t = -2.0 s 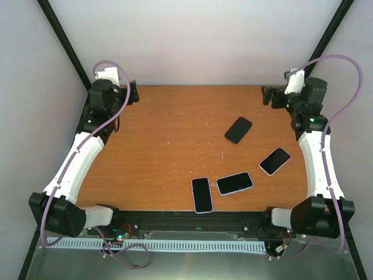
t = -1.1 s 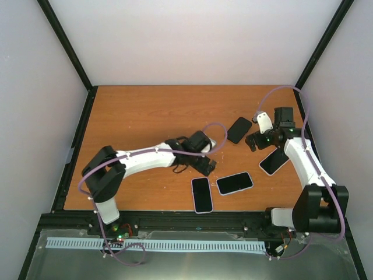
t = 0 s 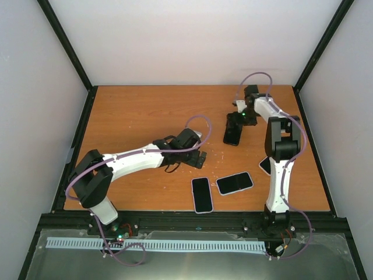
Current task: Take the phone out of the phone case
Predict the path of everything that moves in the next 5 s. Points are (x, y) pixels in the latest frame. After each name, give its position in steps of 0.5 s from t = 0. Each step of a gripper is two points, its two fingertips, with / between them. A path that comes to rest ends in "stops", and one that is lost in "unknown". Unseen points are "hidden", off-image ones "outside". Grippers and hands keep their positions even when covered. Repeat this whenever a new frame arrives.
dark blue phone: (233, 130) (225, 140) (222, 143) (223, 149) (214, 143) (212, 141) (208, 136) (200, 131) (200, 142) (200, 147) (200, 150)
black phone case: (233, 130) (225, 140) (222, 143) (223, 149) (214, 143) (212, 141) (208, 136) (200, 131) (200, 142) (200, 147) (200, 150)
robot's left gripper: (185, 152)/(204, 159) (169, 148)/(190, 151) (169, 147)/(190, 150) (174, 145)/(191, 141) (195, 136)/(204, 132) (210, 139)/(213, 137) (211, 135)/(213, 134) (198, 125)/(199, 125) (201, 140)/(201, 141) (202, 143)/(202, 143) (203, 145)/(203, 145)
robot's right gripper: (226, 127)/(242, 125) (210, 145)/(225, 134) (218, 153)/(232, 142) (221, 158)/(232, 149) (212, 152)/(224, 145) (209, 151)/(220, 145) (206, 150)/(220, 142) (213, 144)/(222, 134) (213, 161)/(213, 152) (210, 167)/(209, 162) (210, 169)/(209, 165)

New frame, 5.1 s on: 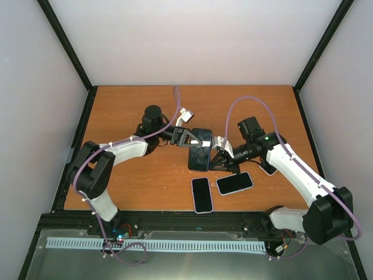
dark blue phone: (200, 150) (198, 146) (200, 139) (202, 135) (203, 132) (210, 135) (217, 137) stops
black phone case: (200, 150) (198, 146) (200, 139) (202, 135) (203, 132) (210, 135) (217, 137) stops
robot's left gripper: (203, 145)/(203, 145) (202, 142)/(201, 142) (204, 135)/(204, 135) (206, 131)/(205, 132) (210, 132)/(210, 132) (199, 133)/(206, 133) (209, 144)/(220, 151) (211, 143)/(221, 151) (213, 144)/(222, 151) (214, 145)/(220, 151) (214, 145)/(215, 146)
robot's right gripper: (209, 168)/(209, 165) (206, 164)/(207, 160) (207, 151)/(209, 149) (208, 143)/(209, 141) (209, 139)/(209, 139) (216, 140)/(216, 140) (223, 143)/(224, 144) (221, 145)/(222, 145) (222, 145)/(223, 146) (221, 147)/(221, 147) (219, 145)/(219, 146)

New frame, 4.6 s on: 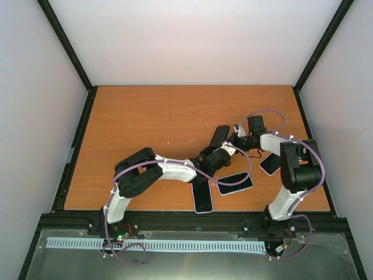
dark blue phone: (218, 139) (216, 137) (212, 133) (200, 124) (188, 126) (179, 129) (179, 127) (182, 123) (183, 126) stops
black phone case: (218, 139) (218, 138) (218, 137) (220, 136) (226, 131) (228, 129) stops
robot's left gripper: (214, 145)/(219, 150) (214, 145)/(215, 146) (209, 140)/(210, 141) (196, 130)/(197, 131) (185, 132)/(187, 133) (177, 136)/(178, 136) (176, 135)/(177, 136) (183, 130)/(184, 131) (184, 133)/(188, 135) (183, 136)/(192, 141) (205, 156)/(216, 168)
robot's right gripper: (220, 146)/(221, 147) (218, 145)/(219, 146) (216, 141)/(217, 141) (224, 142)/(225, 143) (232, 135)/(233, 135) (232, 134)/(234, 134) (233, 131)/(243, 131) (237, 127)/(246, 128) stops

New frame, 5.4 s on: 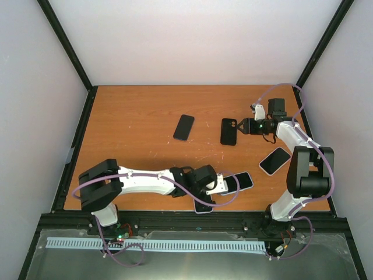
phone in lilac case: (202, 195) (201, 193) (197, 181) (190, 164) (189, 160) (189, 160) (189, 160) (189, 160) (189, 160) (200, 146) (205, 136)
robot's left gripper: (211, 188)/(215, 207) (207, 190)/(208, 213) (197, 172)/(202, 193) (182, 154)/(195, 172) (176, 149)/(198, 153) (177, 152)/(198, 155) (178, 149)/(198, 153) (181, 150)/(200, 155) (184, 150)/(199, 154) (193, 134)/(209, 136) (199, 122)/(215, 122)
robot's right gripper: (237, 127)/(246, 128) (238, 127)/(247, 128) (237, 128)/(247, 129) (239, 128)/(248, 129) (239, 128)/(248, 129) (239, 128)/(248, 129) (239, 129)/(248, 131) (239, 129)/(248, 131) (239, 129)/(248, 131) (237, 127)/(245, 128) (232, 117)/(240, 115)

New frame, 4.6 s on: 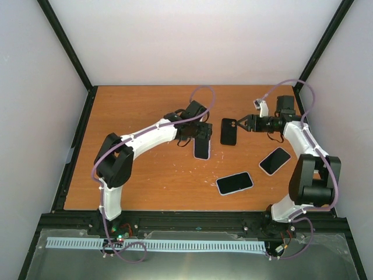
phone in lilac case: (202, 143) (206, 135) (210, 127) (209, 127) (210, 127) (212, 128) (217, 125) (215, 129) (215, 132) (215, 134) (208, 136)
robot's left gripper: (195, 131)/(211, 133) (200, 121)/(216, 120) (199, 117)/(215, 115) (200, 118)/(216, 116) (198, 117)/(214, 115) (177, 99)/(197, 98) (186, 121)/(192, 123) (202, 124)/(203, 129) (209, 125)/(209, 127) (210, 127)/(210, 127) (201, 123)/(201, 123)
robot's right gripper: (237, 123)/(245, 124) (228, 121)/(236, 119) (220, 132)/(227, 129) (214, 135)/(217, 132) (214, 134)/(215, 133) (218, 133)/(220, 133) (223, 132)/(224, 131) (222, 137)/(222, 136) (221, 140)/(221, 139) (221, 141)/(221, 140) (221, 144)/(223, 139)

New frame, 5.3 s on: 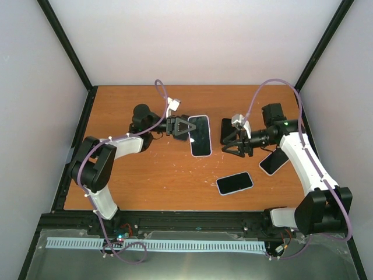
phone in lilac case: (200, 136) (200, 140) (200, 143) (200, 143) (199, 146) (199, 146) (199, 137) (201, 131) (204, 129) (207, 128) (210, 136)
robot's left gripper: (196, 127)/(196, 127) (198, 131)/(197, 131) (198, 133)/(198, 133) (198, 133)/(197, 134) (198, 137)/(197, 137) (199, 137)/(198, 137) (197, 128)/(196, 128) (199, 124)/(199, 124) (201, 121)/(200, 121) (204, 120)/(204, 121) (198, 129)/(203, 127)
robot's right gripper: (222, 150)/(224, 142) (212, 161)/(212, 153) (210, 163)/(210, 156) (208, 164)/(208, 160) (207, 168)/(207, 164) (207, 167)/(207, 163) (206, 153)/(207, 150) (208, 137)/(210, 135) (208, 132)/(209, 130) (210, 134)/(211, 133) (214, 144)/(215, 144)

